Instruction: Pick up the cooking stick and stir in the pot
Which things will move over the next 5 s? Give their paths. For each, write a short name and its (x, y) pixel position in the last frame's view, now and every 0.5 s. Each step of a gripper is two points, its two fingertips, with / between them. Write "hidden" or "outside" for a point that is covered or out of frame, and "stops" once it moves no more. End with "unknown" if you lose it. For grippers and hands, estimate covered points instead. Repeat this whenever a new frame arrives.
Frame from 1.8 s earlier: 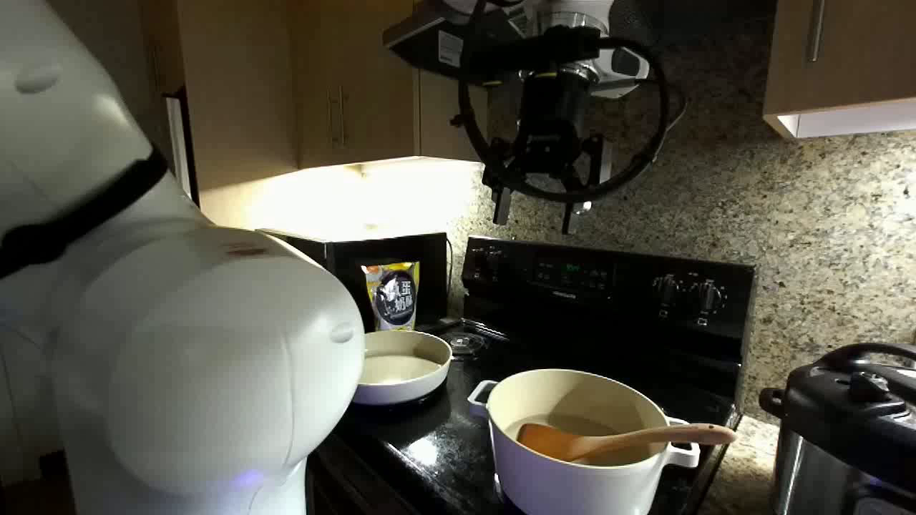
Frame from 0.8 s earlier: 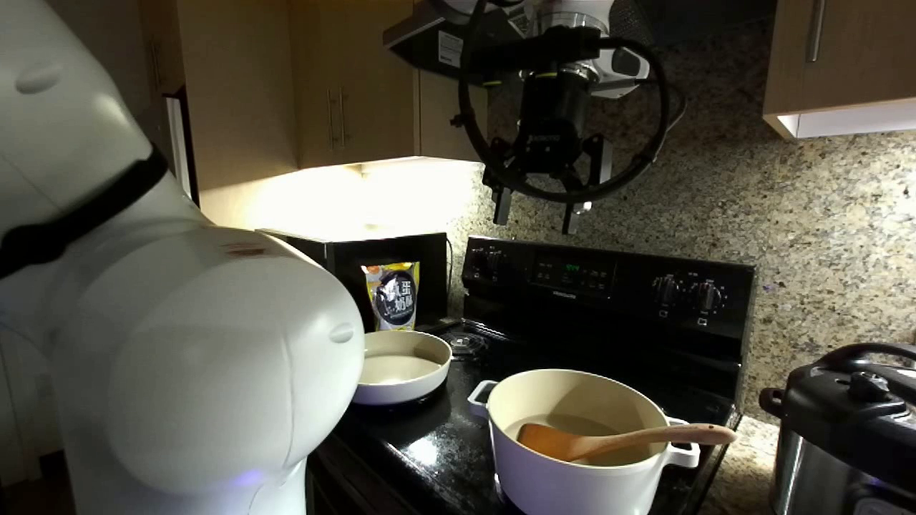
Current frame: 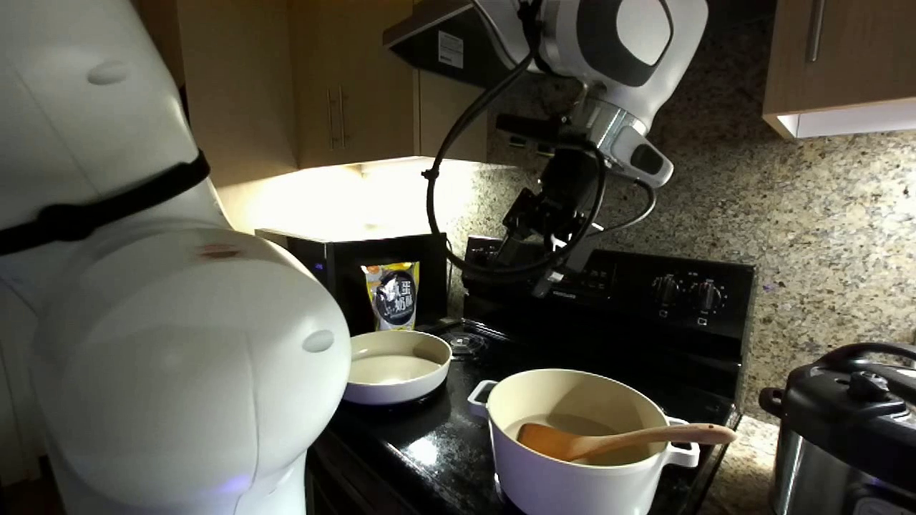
gripper: (535, 295)/(504, 266) (501, 322)/(491, 288) (516, 319)/(510, 287) (572, 359)/(581, 327) (615, 400)/(641, 369) (652, 449)/(700, 425) (671, 463)/(733, 449) (681, 449)/(743, 432) (671, 436)/(713, 422) (678, 444)/(700, 436) (678, 450)/(718, 431)

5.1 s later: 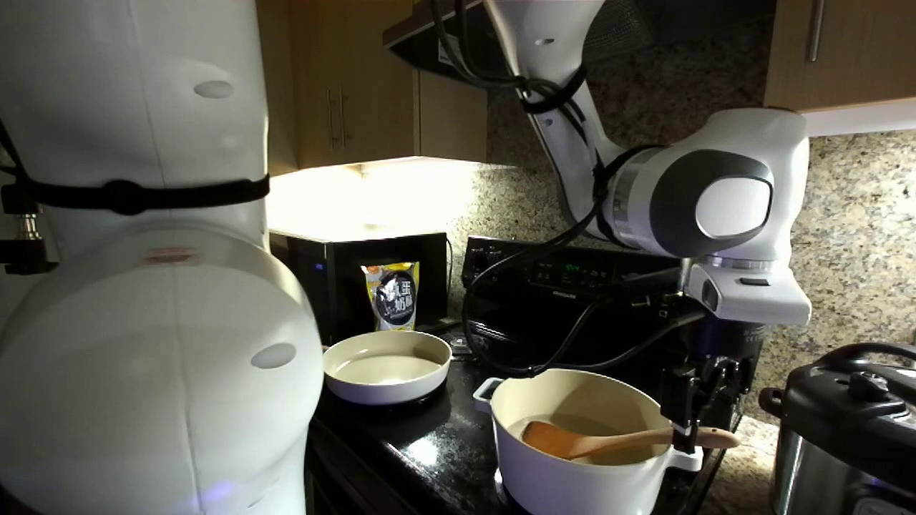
wooden spatula: (618, 441) (617, 440) (615, 436) (624, 439) (622, 430) (619, 419) (621, 411) (616, 409) (595, 405) (637, 413) (636, 419)
gripper: (683, 449)/(718, 429) (688, 444)/(701, 436) (686, 438)/(698, 430) (691, 435)/(703, 427) (655, 382)/(671, 377) (621, 362)/(635, 358) (657, 371)/(673, 367) (652, 366)/(667, 363) (633, 367)/(648, 364) (678, 366)/(695, 363) (679, 378)/(697, 376)

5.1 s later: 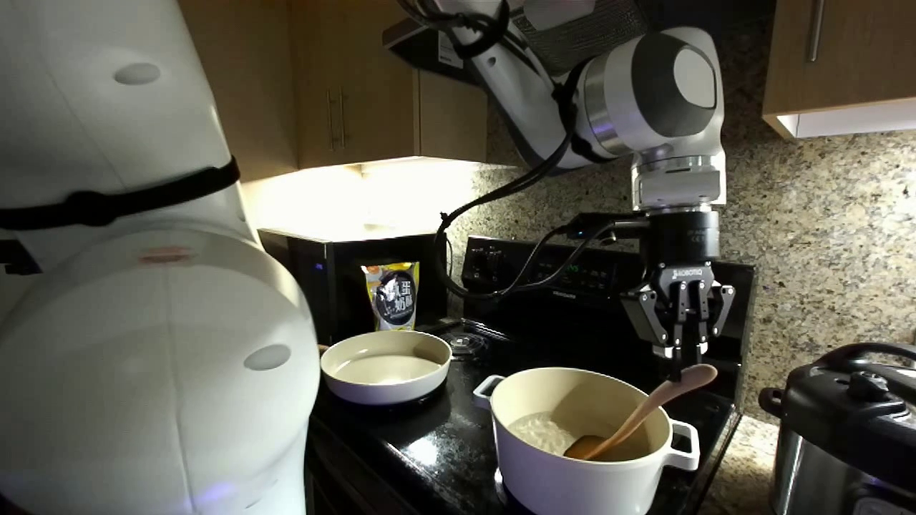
wooden spatula: (634, 419) (602, 404) (602, 402) (605, 401) (609, 401) (620, 419) (639, 455) (650, 439) (650, 404) (630, 384) (613, 381)
gripper: (675, 380)/(692, 378) (638, 364)/(652, 361) (635, 359)/(651, 356) (634, 352)/(652, 351) (632, 349)/(651, 349) (637, 359)/(657, 359) (692, 496)/(720, 498) (698, 424)/(720, 420) (656, 332)/(671, 325) (613, 297)/(624, 291) (601, 303)/(610, 297)

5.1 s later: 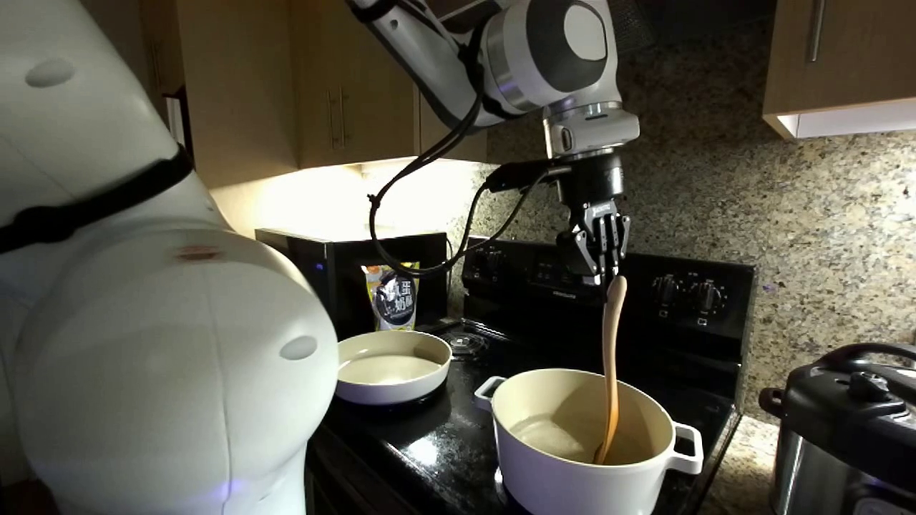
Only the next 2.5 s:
wooden spatula: (610, 382) (607, 373) (589, 415) (563, 444) (555, 441) (555, 441)
gripper: (601, 302)/(610, 297) (594, 292)/(601, 288) (594, 313)/(601, 309) (608, 328)/(614, 323) (590, 321)/(604, 308) (565, 327)/(582, 311)

